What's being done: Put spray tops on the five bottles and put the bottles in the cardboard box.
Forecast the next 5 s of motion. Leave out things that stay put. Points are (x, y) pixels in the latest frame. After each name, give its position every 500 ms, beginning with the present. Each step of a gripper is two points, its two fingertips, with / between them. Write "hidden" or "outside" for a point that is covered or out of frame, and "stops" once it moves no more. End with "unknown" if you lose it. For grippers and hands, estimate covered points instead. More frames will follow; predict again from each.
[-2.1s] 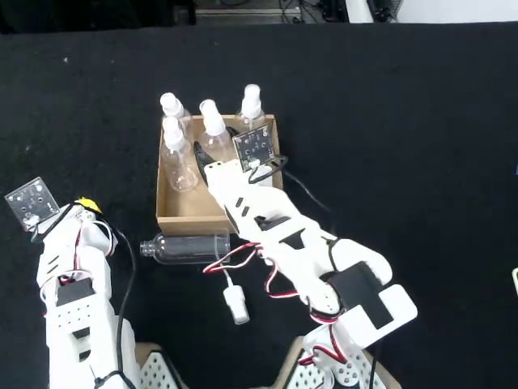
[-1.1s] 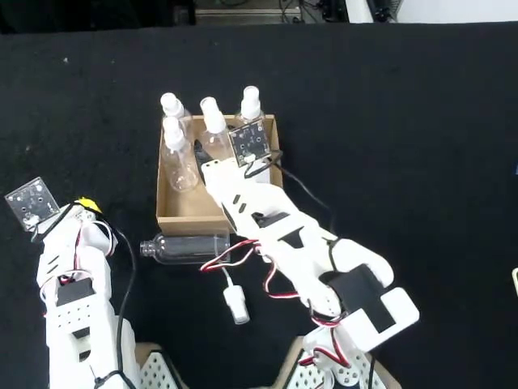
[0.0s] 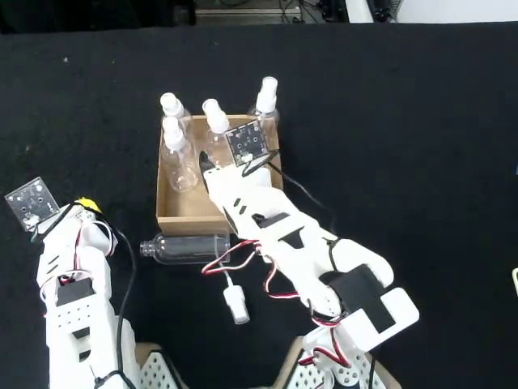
clear plastic bottle: (188, 249) (188, 249) (188, 249) (188, 249) (188, 249) hidden hidden hidden hidden hidden (189, 259)
left gripper: (76, 203)/(82, 198) (76, 203)/(82, 198) (76, 203)/(82, 198) (76, 203)/(82, 198) (48, 211)/(53, 207) outside outside outside outside outside outside
right gripper: (202, 151)/(247, 134) (200, 145)/(244, 129) (195, 123)/(239, 110) (195, 88)/(241, 75) (197, 204)/(225, 176) (183, 267)/(197, 232) (185, 273)/(195, 234) (184, 274)/(193, 234) (182, 272)/(192, 234) (182, 275)/(191, 239) (181, 276)/(189, 243)

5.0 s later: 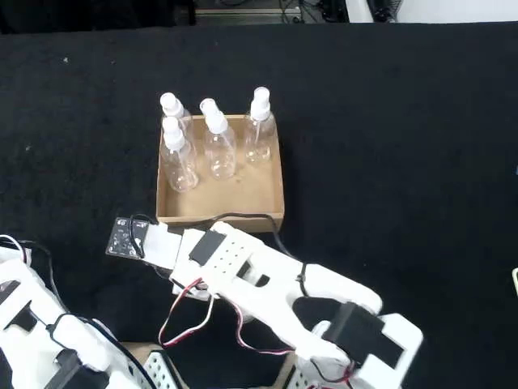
clear plastic bottle: (189, 259) (244, 195) (332, 215) (428, 255) (430, 254) (431, 253) (429, 251) (424, 206) (442, 217) (478, 245) (505, 254)
left gripper: outside outside outside outside outside outside outside outside (121, 225)/(141, 229) (189, 255)/(203, 273) (232, 287)/(249, 319)
right gripper: (181, 276)/(189, 243) (236, 211)/(260, 186) (322, 220)/(349, 210) (415, 249)/(444, 253) (417, 250)/(445, 252) (417, 250)/(445, 250) (414, 248)/(442, 246) (407, 206)/(439, 207) (425, 214)/(457, 222) (462, 238)/(493, 251) (491, 246)/(516, 261)

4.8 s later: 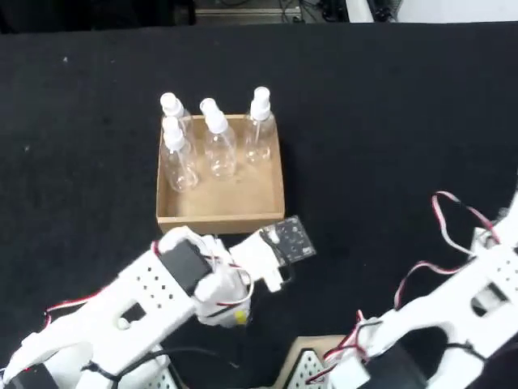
clear plastic bottle: (501, 254) (510, 255) (512, 255) (512, 255) (512, 255) (512, 255) (512, 255) (512, 255) (512, 255) (490, 246) (394, 221)
white spray top with tube: hidden (233, 292) (232, 290) (230, 291) (227, 291) (227, 291) (226, 291) (236, 268) (248, 196) (172, 99) hidden
left gripper: (233, 290)/(244, 319) (230, 281)/(255, 319) (227, 280)/(263, 319) (225, 283)/(260, 321) (226, 295)/(252, 325) (229, 305)/(244, 326) (229, 310)/(242, 329) (241, 293)/(255, 319) (259, 233)/(283, 270) (163, 136)/(190, 153) (17, 178)/(42, 178)
right gripper: (487, 246)/(516, 261) (497, 247)/(516, 262) (499, 247)/(516, 263) (499, 247)/(516, 263) (499, 247)/(516, 263) (499, 247)/(516, 263) (499, 247)/(516, 263) (499, 247)/(516, 263) (499, 247)/(516, 263) (476, 237)/(499, 251) (380, 208)/(412, 214)

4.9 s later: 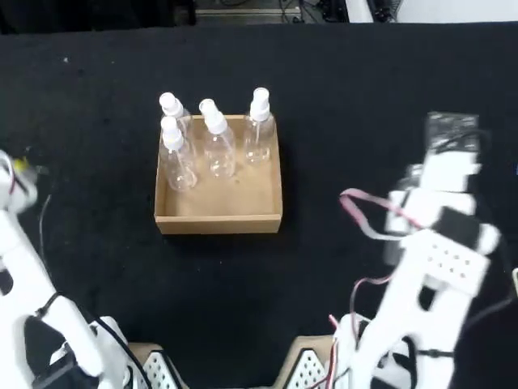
clear plastic bottle: (405, 216) (348, 243) (340, 249) (340, 249) (340, 250) (339, 251) (339, 251) (339, 251) (339, 251) (341, 245) (344, 235)
white spray top with tube: hidden (61, 264) (63, 267) (69, 275) (72, 281) (70, 283) hidden hidden hidden hidden hidden
left gripper: (6, 160)/(32, 165) (58, 247)/(83, 230) (12, 247)/(44, 241) (12, 262)/(46, 269) (32, 266)/(67, 282) (63, 260)/(100, 281) (63, 264)/(93, 280) (31, 268)/(56, 278) (10, 272)/(33, 280) (6, 263)/(22, 269) (2, 246)/(11, 251)
right gripper: (392, 203)/(424, 210) (333, 230)/(364, 231) (325, 236)/(355, 236) (325, 236)/(355, 236) (325, 237)/(355, 237) (325, 238)/(355, 238) (325, 238)/(355, 238) (325, 238)/(355, 238) (325, 238)/(355, 238) (326, 232)/(356, 232) (329, 222)/(360, 222)

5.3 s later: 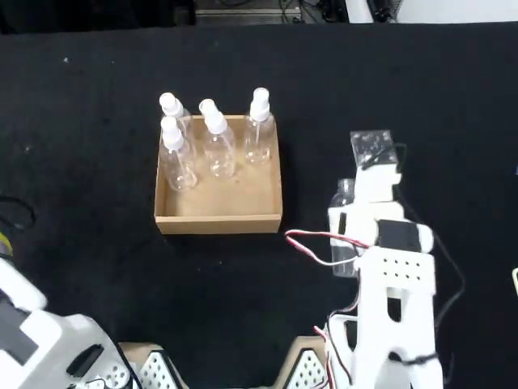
clear plastic bottle: (346, 229) (308, 177) (257, 180) (257, 180) (256, 178) (256, 178) (267, 177) (317, 170) (367, 166) (413, 166) (422, 177)
white spray top with tube: hidden (4, 166) (99, 49) (245, 50) (260, 57) (266, 86) (273, 132) (330, 126) (384, 123) (435, 127) (443, 141)
left gripper: (0, 237)/(4, 240) (0, 122)/(4, 124) (79, 24)/(118, 14) (231, 7)/(275, 15) (250, 22)/(292, 31) (260, 55)/(300, 66) (228, 93)/(276, 111) (111, 134)/(134, 138) (47, 172)/(54, 168) (60, 198)/(67, 194) (64, 205)/(71, 201)
right gripper: (330, 216)/(362, 216) (284, 169)/(329, 157) (230, 177)/(275, 155) (230, 177)/(275, 155) (229, 177)/(274, 156) (229, 177)/(275, 156) (241, 174)/(286, 155) (292, 159)/(342, 148) (344, 148)/(393, 146) (393, 149)/(434, 155) (403, 161)/(446, 169)

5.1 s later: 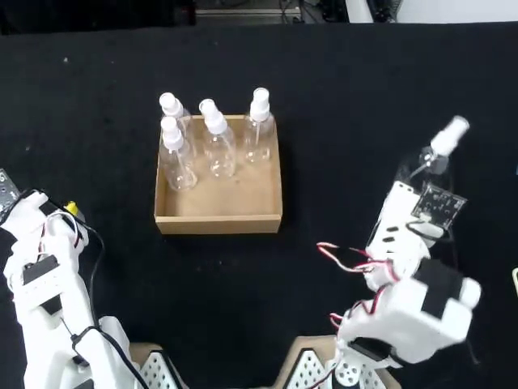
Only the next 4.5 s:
clear plastic bottle: (422, 179) (423, 184) (424, 187) (425, 186) (425, 172) (421, 152) (416, 156) (416, 156) hidden (426, 156)
white spray top with tube: (442, 144) (442, 150) (444, 155) (445, 152) (435, 134) (414, 106) (400, 97) stops
right gripper: (403, 165)/(447, 172) (406, 166)/(450, 173) (409, 165)/(455, 177) (413, 162)/(461, 180) (417, 156)/(456, 171) (421, 145)/(437, 152) (428, 123)/(438, 126) (421, 112)/(435, 114) (405, 120)/(422, 123) (407, 128)/(424, 131)

